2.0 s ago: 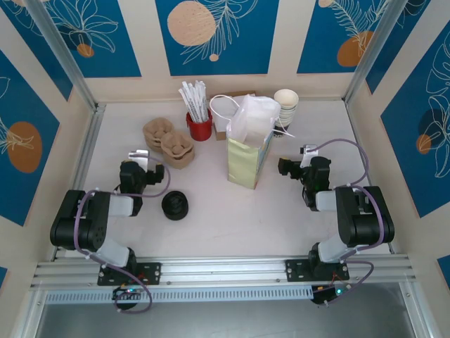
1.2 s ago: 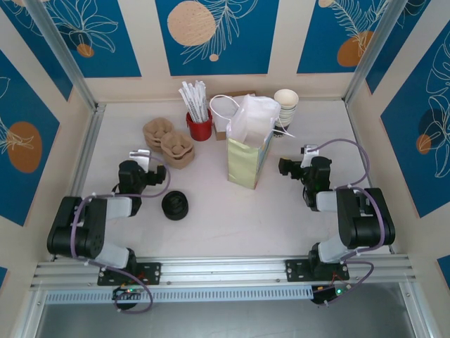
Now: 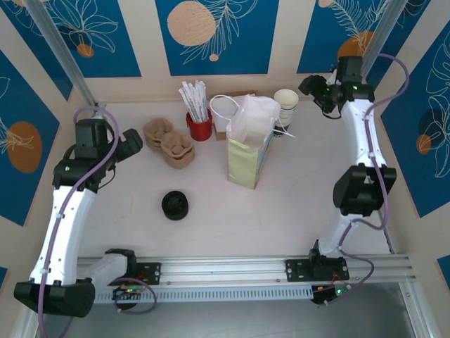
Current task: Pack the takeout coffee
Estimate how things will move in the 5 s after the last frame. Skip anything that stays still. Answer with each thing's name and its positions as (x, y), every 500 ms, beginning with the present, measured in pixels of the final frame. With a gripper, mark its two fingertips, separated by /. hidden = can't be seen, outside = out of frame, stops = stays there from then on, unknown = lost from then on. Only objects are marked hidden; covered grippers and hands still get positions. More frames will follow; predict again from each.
green paper cup: (285, 104) (285, 104) (285, 104) (287, 103) (298, 102) (309, 101) (313, 125) (300, 180) (254, 206) (233, 207) (224, 206)
robot's left gripper: (108, 152)/(134, 139) (118, 154)/(144, 144) (122, 155)/(148, 145) (123, 155)/(148, 146) (123, 157)/(148, 147) (123, 156)/(148, 147) (126, 157)/(150, 148) (137, 166)/(161, 159) (145, 182)/(169, 177) (145, 202)/(168, 196) (152, 204)/(171, 201)
robot's right gripper: (303, 89)/(316, 100) (291, 93)/(304, 101) (294, 98)/(302, 103) (297, 101)/(298, 101) (302, 88)/(302, 88) (329, 73)/(330, 73) (335, 130)/(335, 131) (315, 180)/(316, 180) (269, 202)/(269, 202) (249, 203)/(249, 203) (236, 201)/(236, 201)

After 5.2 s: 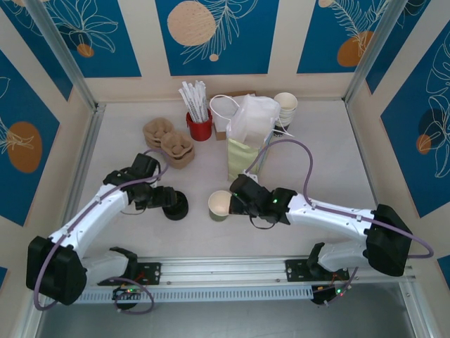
black cup lid: (174, 203) (174, 203) (174, 203) (176, 203) (179, 204) (180, 201) (179, 189) (181, 184) (184, 181) (186, 181) (189, 177)
robot's left gripper: (152, 204)/(172, 201) (156, 204)/(174, 202) (159, 202)/(175, 201) (163, 200)/(176, 200) (166, 201)/(174, 201) (168, 200)/(172, 201) (166, 191)/(169, 191) (170, 182)/(172, 182) (173, 183)/(176, 183) (175, 183)/(178, 183) (171, 178)/(180, 178)
robot's right gripper: (235, 201)/(235, 201) (229, 200)/(234, 200) (223, 193)/(232, 193) (228, 188)/(237, 189) (232, 186)/(241, 187) (231, 185)/(239, 186) (220, 185)/(228, 186) (199, 180)/(211, 181) (192, 180)/(205, 180) (191, 180)/(200, 180) (197, 178)/(199, 178)

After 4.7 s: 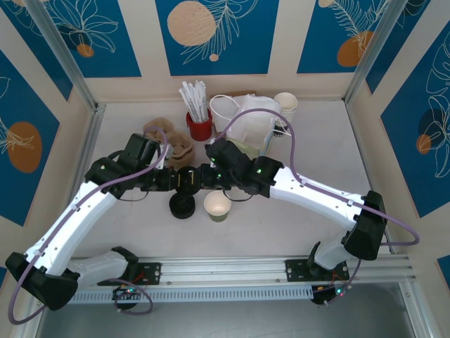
black cup lid: (187, 180) (191, 175) (206, 179) (224, 182) (224, 185) (224, 186) (224, 186) (226, 185) (220, 173) (209, 176) (211, 189)
robot's left gripper: (175, 182)/(177, 182) (164, 172)/(179, 174) (167, 166)/(176, 177) (185, 173)/(189, 192) (209, 183)/(209, 201) (214, 181)/(213, 196) (214, 186)/(213, 193) (216, 187)/(216, 190) (211, 174)/(212, 176) (198, 176)/(200, 177) (201, 193)/(202, 193)
robot's right gripper: (195, 179)/(199, 179) (199, 175)/(202, 175) (216, 179)/(218, 180) (232, 183)/(234, 185) (232, 188)/(234, 189) (232, 188)/(234, 190) (232, 189)/(234, 190) (233, 182)/(240, 188) (257, 172)/(264, 178) (253, 184)/(260, 189) (250, 192)/(256, 198)

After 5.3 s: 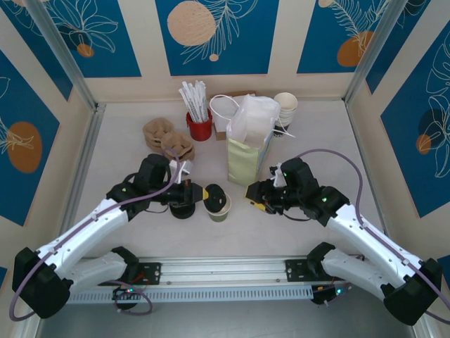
robot's left gripper: (205, 196)/(206, 195) (206, 197)/(207, 197) (205, 200)/(208, 198) (205, 202)/(209, 200) (205, 204)/(209, 201) (205, 206)/(210, 203) (206, 204)/(212, 202) (204, 205)/(211, 203) (200, 203)/(212, 201) (203, 200)/(211, 199) (204, 200)/(212, 199)
robot's right gripper: (245, 195)/(252, 201) (240, 196)/(247, 202) (235, 196)/(243, 203) (232, 196)/(241, 203) (229, 199)/(238, 206) (225, 198)/(235, 205) (224, 197)/(234, 205) stops

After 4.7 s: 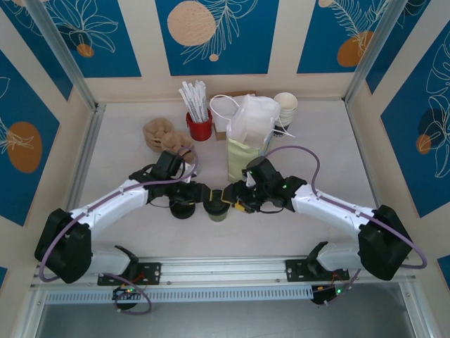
robot's left gripper: (204, 200)/(212, 199) (204, 200)/(212, 198) (205, 199)/(212, 198) (205, 200)/(212, 199) (206, 200)/(212, 199) (205, 201)/(211, 201) (205, 201)/(211, 201) (203, 201)/(210, 200) (204, 198)/(210, 197) (201, 191)/(209, 190) (184, 171)/(198, 170)
robot's right gripper: (223, 199)/(233, 205) (222, 198)/(231, 203) (222, 199)/(231, 203) (223, 200)/(232, 204) (224, 200)/(232, 204) (225, 202)/(233, 206) (225, 201)/(233, 206) (225, 201)/(235, 206) (225, 201)/(236, 207) (222, 197)/(235, 203) (222, 184)/(233, 189)

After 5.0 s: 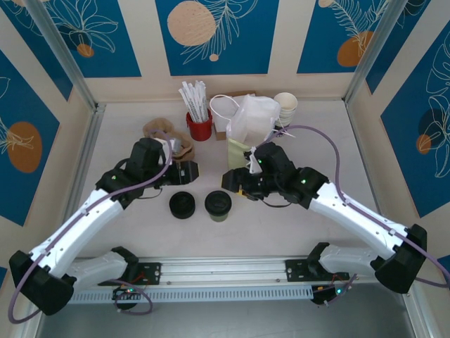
brown pulp cup carrier: (168, 137) (168, 137) (168, 137) (168, 137) (168, 137) (168, 137) (169, 137) (170, 137) (171, 136) (169, 118) (180, 91)
robot's left gripper: (184, 171)/(198, 170) (160, 160)/(177, 153) (158, 161)/(170, 150) (162, 154)/(171, 145) (164, 153)/(171, 144) (165, 153)/(171, 146) (168, 147)/(170, 144) (170, 148)/(172, 144) (171, 146)/(172, 145) (167, 130)/(167, 130) (172, 112)/(172, 112)
robot's right gripper: (221, 185)/(233, 189) (244, 169)/(253, 174) (265, 160)/(271, 167) (272, 158)/(276, 166) (275, 157)/(279, 165) (275, 156)/(279, 165) (275, 157)/(279, 165) (276, 157)/(280, 165) (276, 157)/(280, 165) (276, 156)/(280, 164) (270, 146)/(273, 148)

